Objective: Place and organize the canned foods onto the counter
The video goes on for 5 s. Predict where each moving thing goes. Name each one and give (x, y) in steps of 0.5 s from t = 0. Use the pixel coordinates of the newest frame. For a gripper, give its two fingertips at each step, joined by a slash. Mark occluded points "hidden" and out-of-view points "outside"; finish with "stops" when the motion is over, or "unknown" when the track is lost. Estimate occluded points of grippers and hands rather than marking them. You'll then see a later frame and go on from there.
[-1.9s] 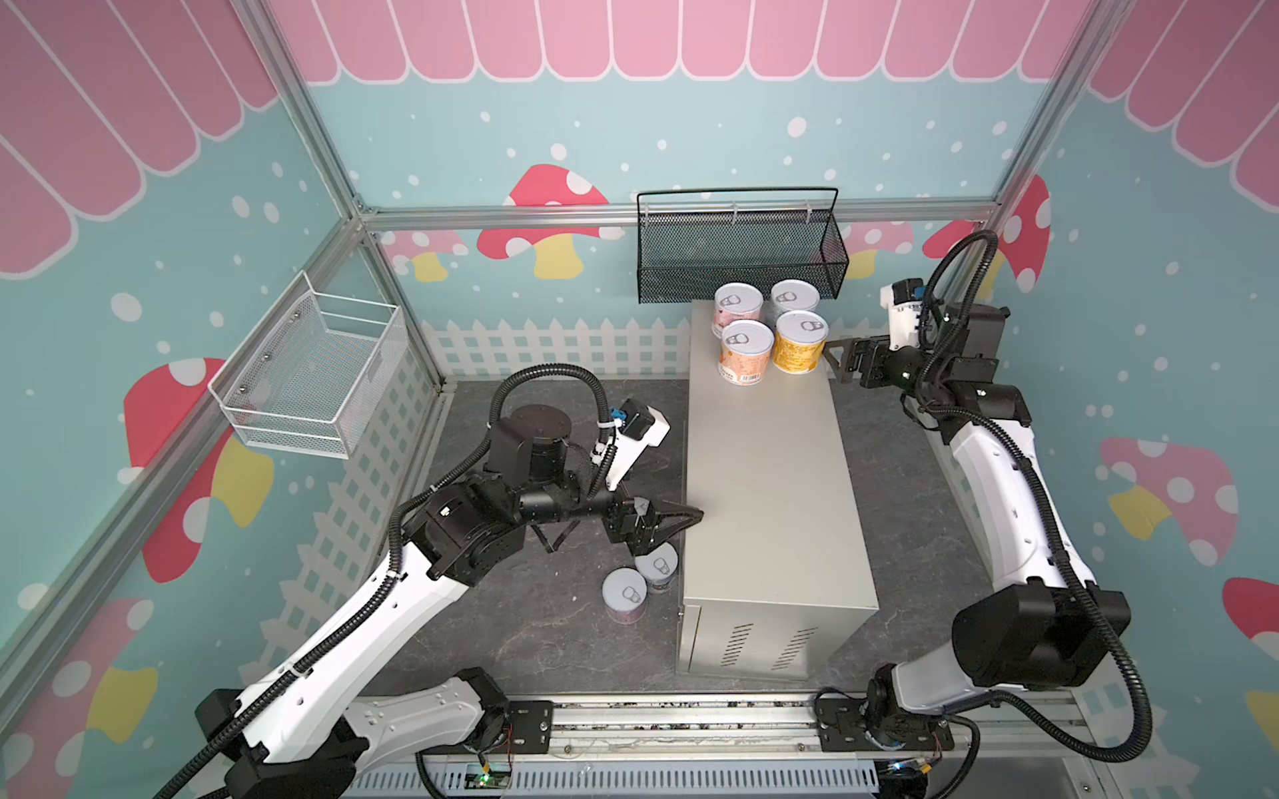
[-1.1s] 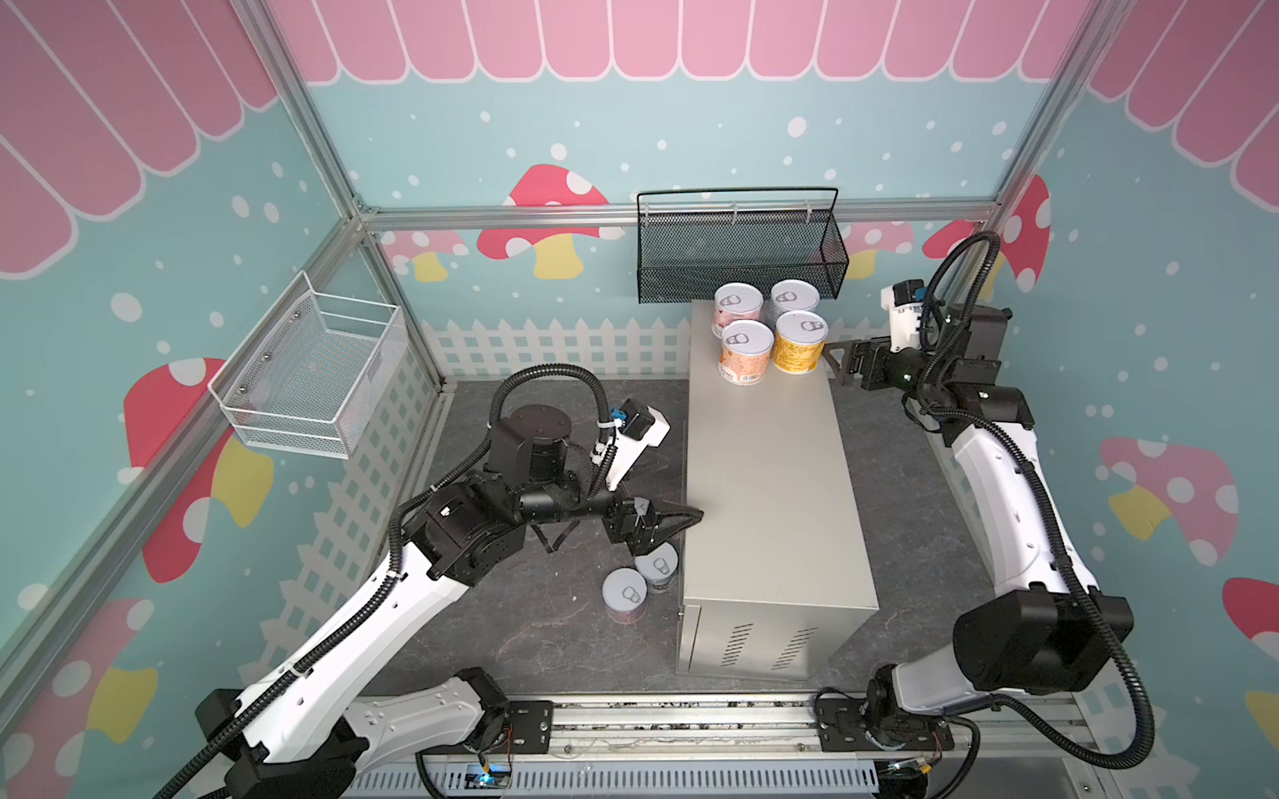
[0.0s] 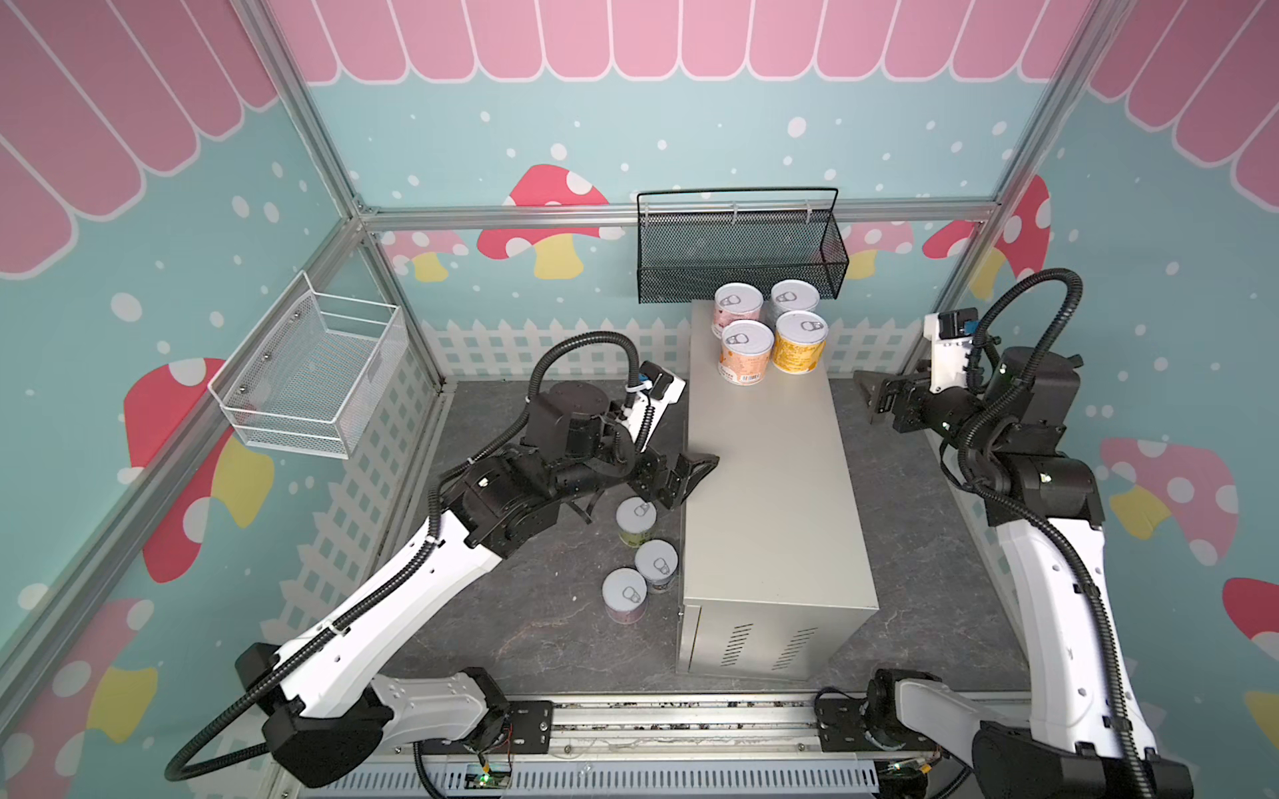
robot's left gripper: (668, 421)/(715, 461) (695, 380)/(750, 413) (701, 367)/(751, 393) (697, 359)/(744, 382) (704, 357)/(752, 380) (702, 352)/(750, 373) (703, 350)/(751, 370) (700, 348)/(748, 369) (696, 347)/(749, 369) (652, 368)/(711, 391) (581, 431)/(642, 454)
robot's right gripper: (857, 374)/(916, 364) (857, 413)/(917, 392) (851, 427)/(909, 404) (851, 427)/(909, 405) (851, 427)/(908, 405) (850, 430)/(906, 408) (849, 432)/(906, 409) (849, 432)/(906, 410) (849, 433)/(905, 411) (848, 433)/(904, 411) (842, 433)/(895, 414)

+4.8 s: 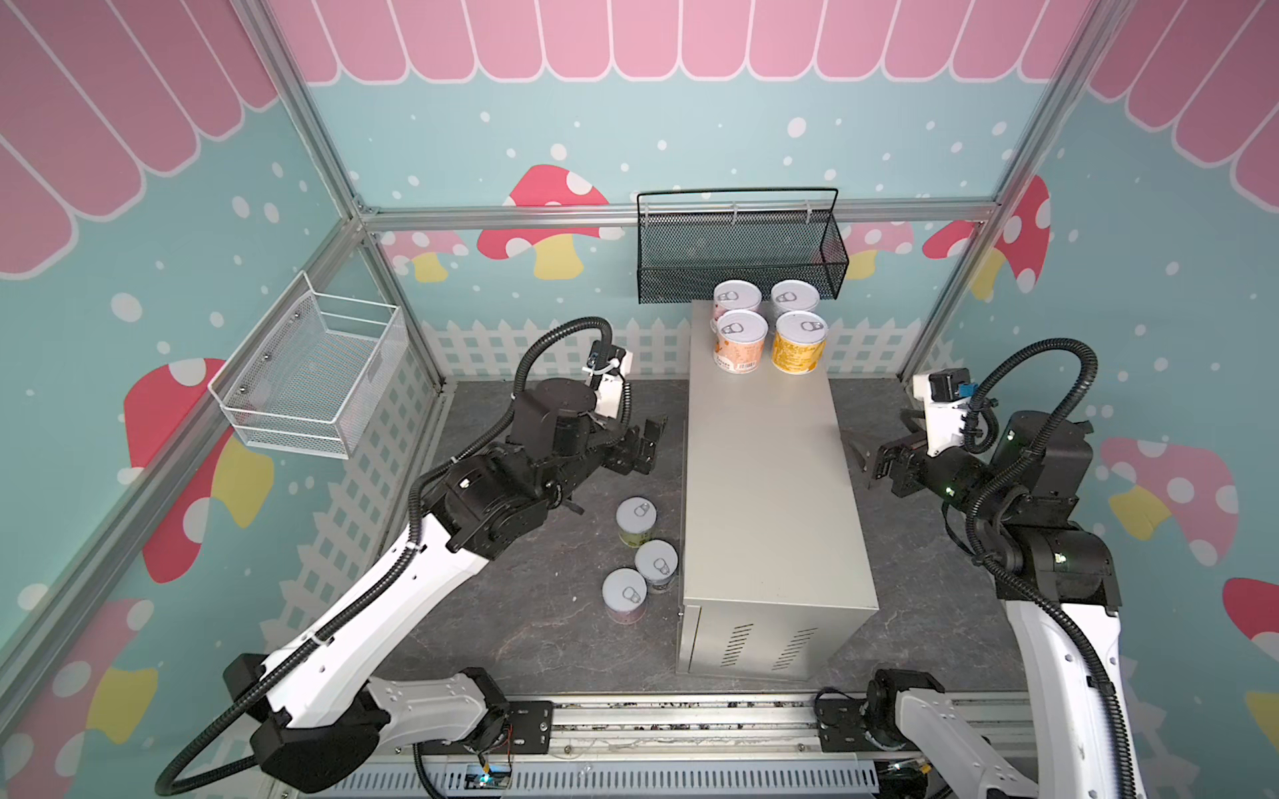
pink can: (624, 595) (624, 595) (624, 595) (624, 595) (624, 595) hidden hidden (611, 565) (605, 511) (638, 475) (682, 471)
robot's left gripper: (603, 394)/(665, 417) (559, 494)/(618, 510) (563, 543)/(618, 552) (584, 584)/(636, 592) (594, 594)/(646, 604) (601, 593)/(643, 602) (601, 589)/(639, 598) (590, 563)/(629, 572) (575, 512)/(618, 527) (604, 460)/(647, 486) (658, 459)/(699, 491)
robot's right gripper: (844, 433)/(899, 414) (808, 442)/(856, 416) (703, 466)/(749, 427) (623, 504)/(675, 451) (649, 503)/(705, 449) (671, 508)/(727, 455) (670, 527)/(722, 470) (678, 530)/(730, 473) (750, 514)/(811, 467) (784, 524)/(848, 488) (798, 534)/(860, 500)

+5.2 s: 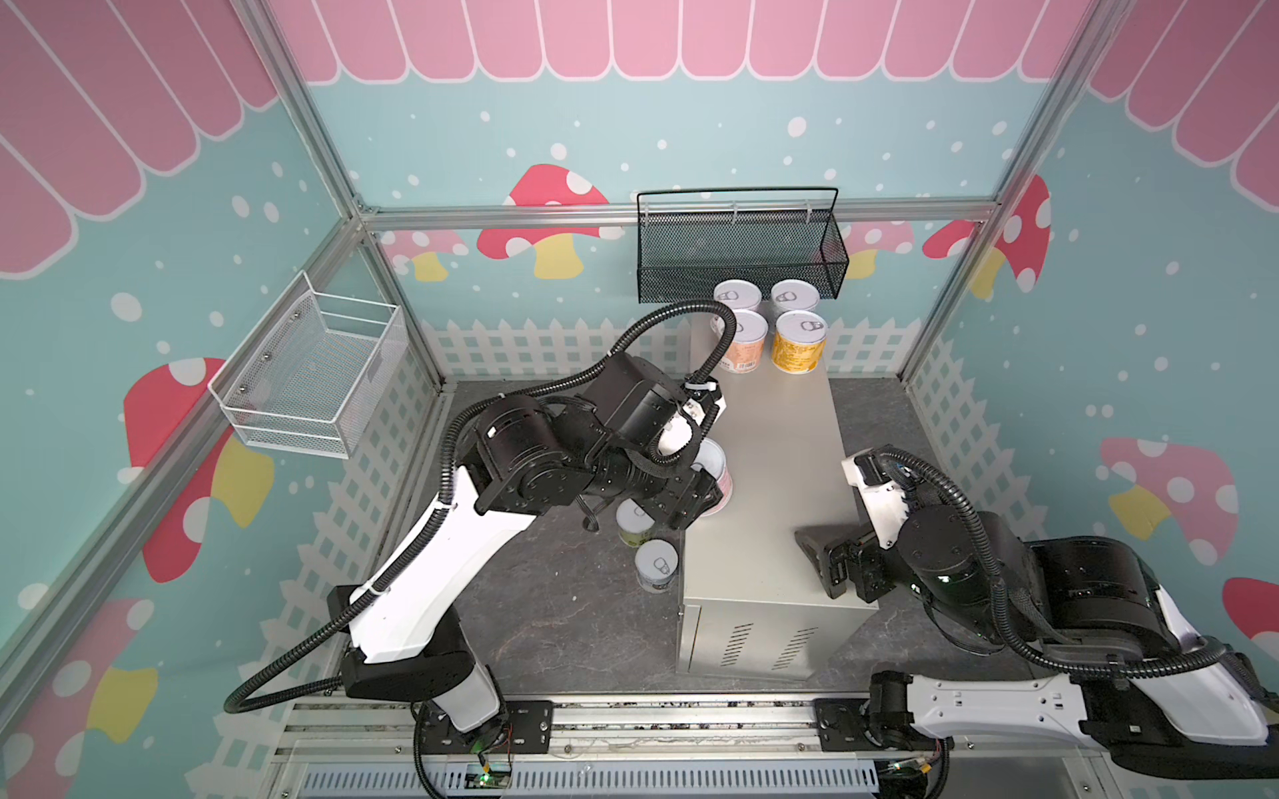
pink can: (699, 475) (720, 474) (741, 474) (744, 475) (743, 475) (747, 464) (775, 424) (801, 387) stops
robot's left gripper: (675, 464)/(714, 497) (709, 459)/(748, 493) (724, 453)/(772, 496) (673, 429)/(733, 471) (588, 474)/(637, 526) (650, 494)/(679, 560) (654, 488)/(682, 552) (670, 477)/(694, 531) (671, 480)/(695, 533) (682, 485)/(706, 538) (681, 483)/(707, 537)
robot's right gripper: (798, 535)/(860, 501) (797, 537)/(858, 502) (782, 531)/(842, 491) (760, 527)/(817, 482) (722, 507)/(782, 467) (710, 478)/(766, 454) (774, 424)/(824, 417) (776, 383)/(822, 375) (774, 402)/(831, 390) (776, 407)/(836, 394) (776, 395)/(824, 385)

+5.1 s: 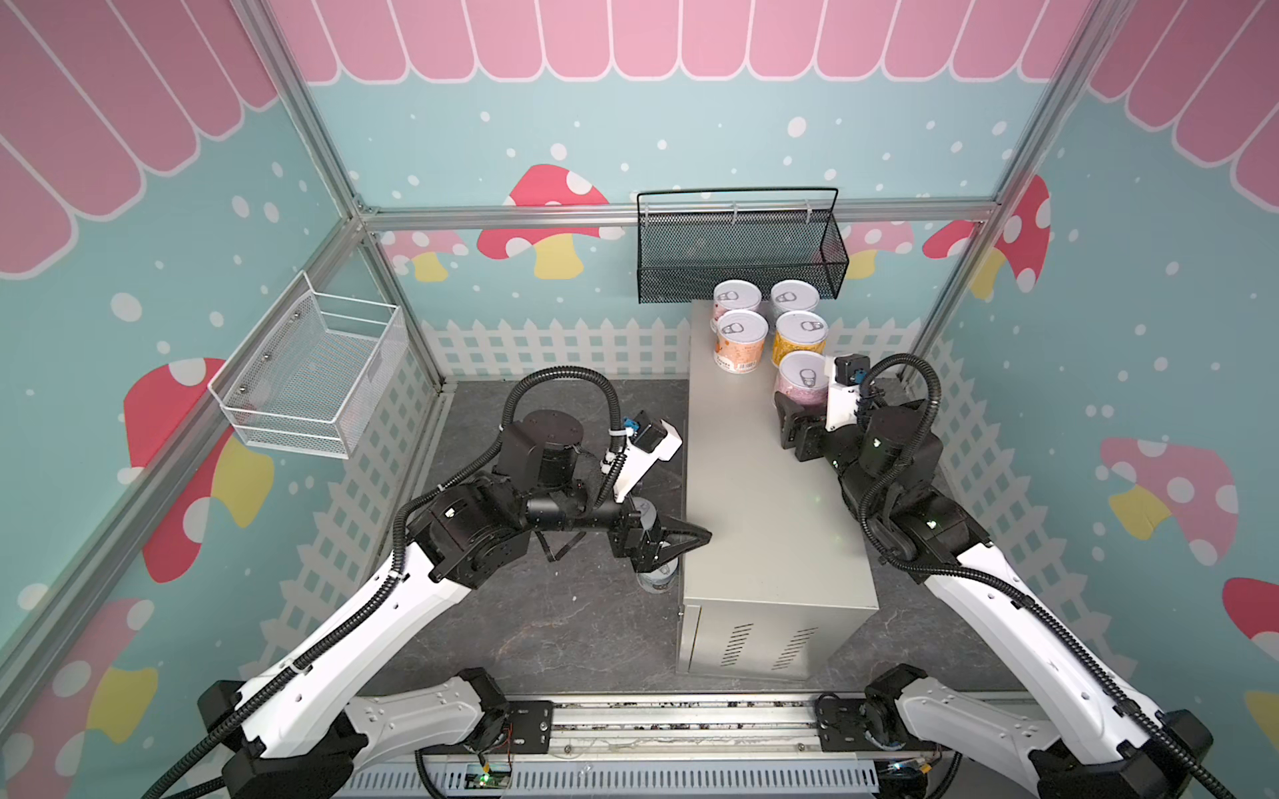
robot's right gripper: (778, 395)/(825, 385) (785, 390)/(829, 381) (784, 396)/(838, 384) (869, 368)/(936, 363) (868, 353)/(921, 347) (851, 351)/(896, 343) (834, 357)/(874, 349) (833, 343)/(874, 335) (819, 345)/(859, 336) (818, 345)/(858, 336) (823, 361)/(866, 352)

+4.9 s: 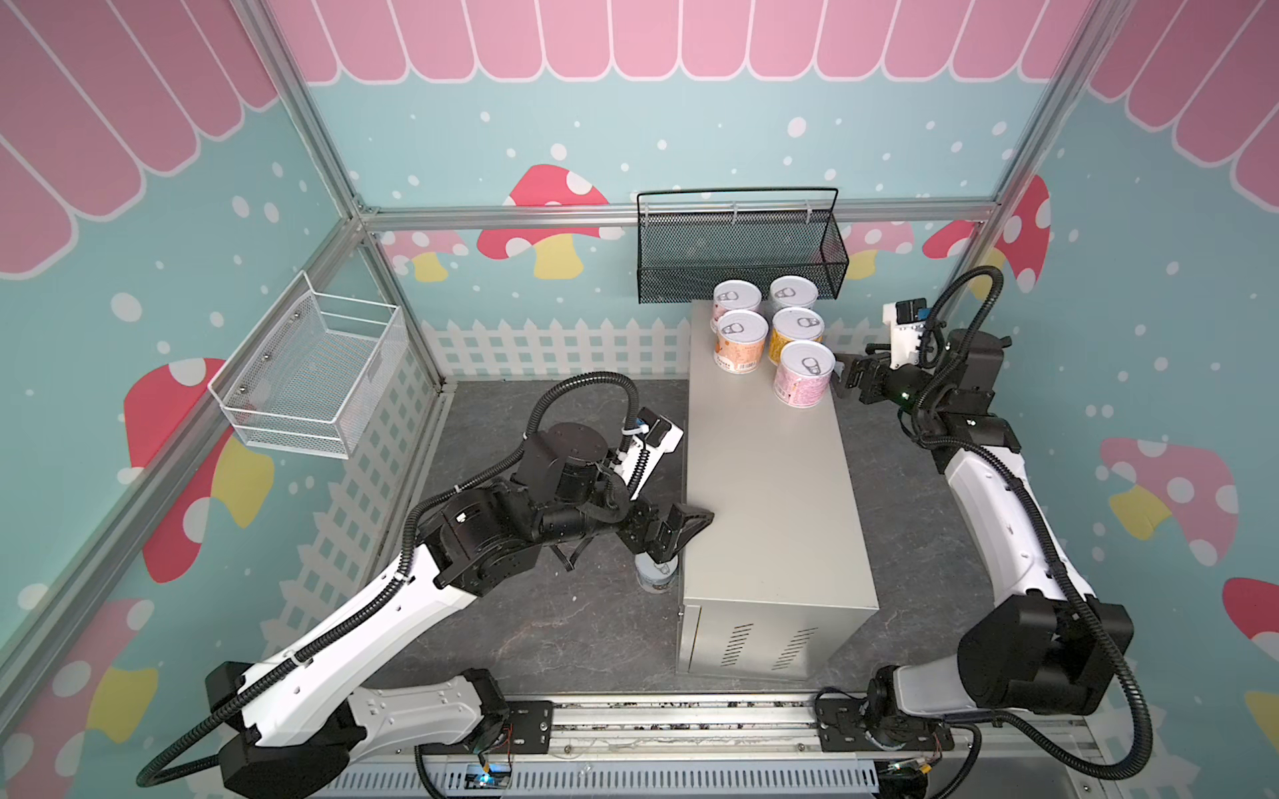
robot's left gripper: (666, 475)/(710, 518) (669, 474)/(713, 517) (669, 475)/(713, 518) (669, 475)/(713, 518) (668, 475)/(712, 518) (672, 474)/(716, 518) (675, 472)/(720, 515) (677, 469)/(721, 512) (655, 456)/(705, 495) (553, 440)/(610, 444) (550, 482)/(600, 470)
robot's right gripper: (822, 356)/(865, 348) (823, 368)/(866, 358) (822, 368)/(866, 359) (822, 355)/(867, 347) (819, 325)/(862, 319) (813, 314)/(853, 308) (809, 314)/(849, 306) (811, 313)/(852, 306) (852, 321)/(907, 322) (867, 357)/(934, 348) (816, 436)/(866, 403)

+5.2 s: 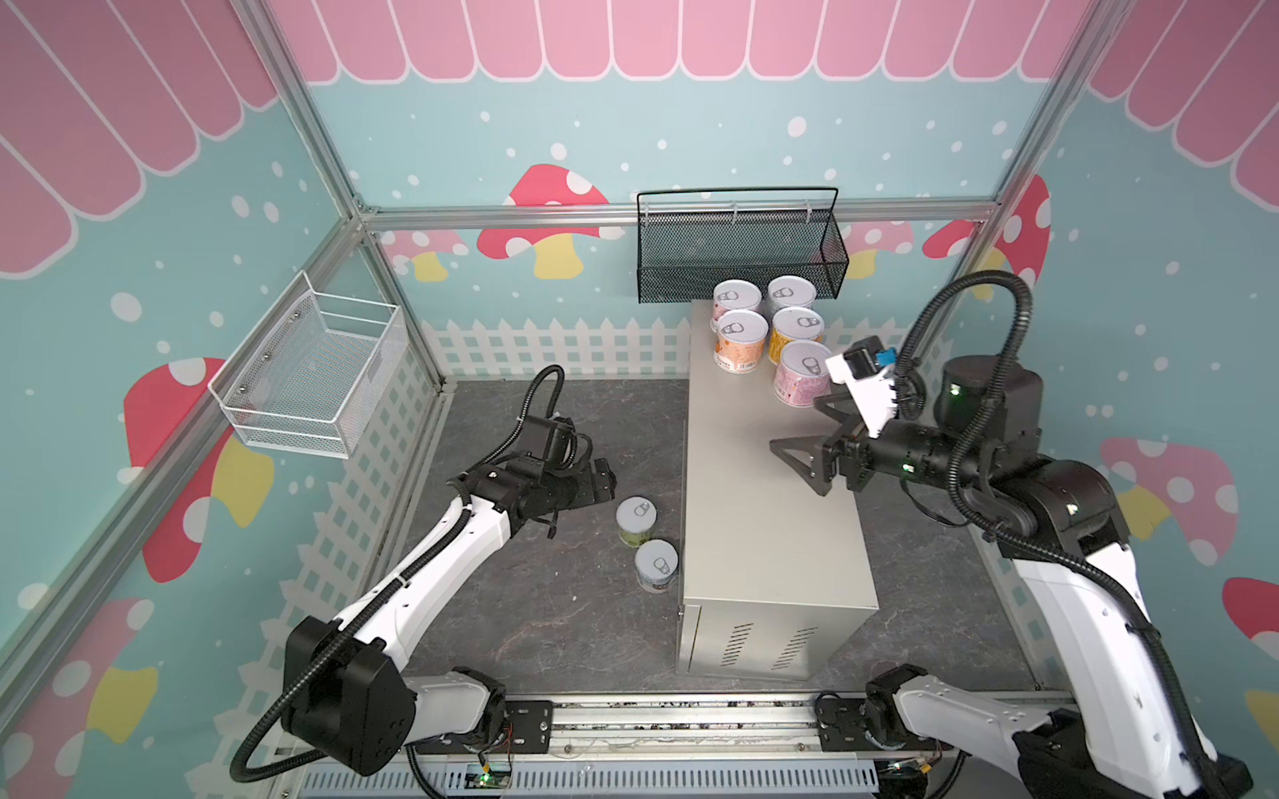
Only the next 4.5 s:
green can: (636, 521) (636, 521) (636, 521) (636, 521) (618, 505) (602, 477) (640, 451) (685, 457) (703, 454) (728, 449)
robot's left gripper: (564, 492)/(613, 481) (595, 497)/(642, 489) (619, 507)/(666, 505) (616, 514)/(657, 513) (602, 512)/(638, 509) (575, 459)/(615, 458) (612, 423)/(655, 439) (665, 426)/(707, 450) (698, 422)/(745, 452) (731, 416)/(779, 445)
robot's right gripper: (774, 445)/(815, 405) (647, 454)/(685, 403) (643, 493)/(682, 435) (658, 496)/(698, 438) (670, 494)/(712, 437) (714, 478)/(768, 429) (790, 459)/(862, 432) (806, 475)/(878, 451) (823, 486)/(894, 464) (827, 492)/(897, 472)

